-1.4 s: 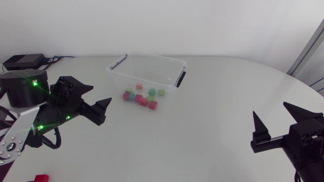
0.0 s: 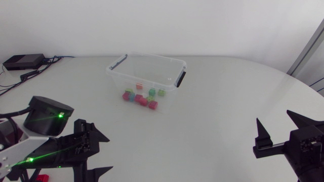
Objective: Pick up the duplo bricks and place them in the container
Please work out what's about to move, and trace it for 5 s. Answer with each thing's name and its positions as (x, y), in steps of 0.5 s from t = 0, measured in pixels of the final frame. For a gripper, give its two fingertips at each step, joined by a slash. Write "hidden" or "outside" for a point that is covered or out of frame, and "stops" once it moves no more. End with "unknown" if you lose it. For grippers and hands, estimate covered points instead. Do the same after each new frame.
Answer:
green duplo brick: hidden hidden hidden hidden hidden hidden hidden (133, 53) (135, 66) (139, 83) (140, 89)
robot's left gripper: (109, 143)/(112, 172) (110, 168)/outside outside outside outside (116, 163)/(116, 173) (133, 92)/(137, 98) (130, 54)/(137, 57) (140, 56)/(146, 57) (123, 54)/(142, 59) (89, 51)/(113, 58)

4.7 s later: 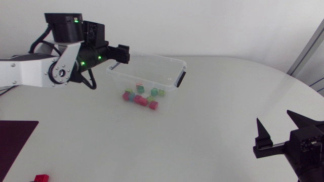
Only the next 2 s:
robot's left gripper: (109, 45)/(131, 51) (72, 47)/(98, 54) (49, 64)/(80, 71) (41, 82)/(74, 88) (40, 98)/(71, 102)
robot's right gripper: (253, 122)/(284, 113) (253, 121)/(285, 113) (257, 112)/(291, 105) (253, 112)/(285, 107) (252, 112)/(281, 109)

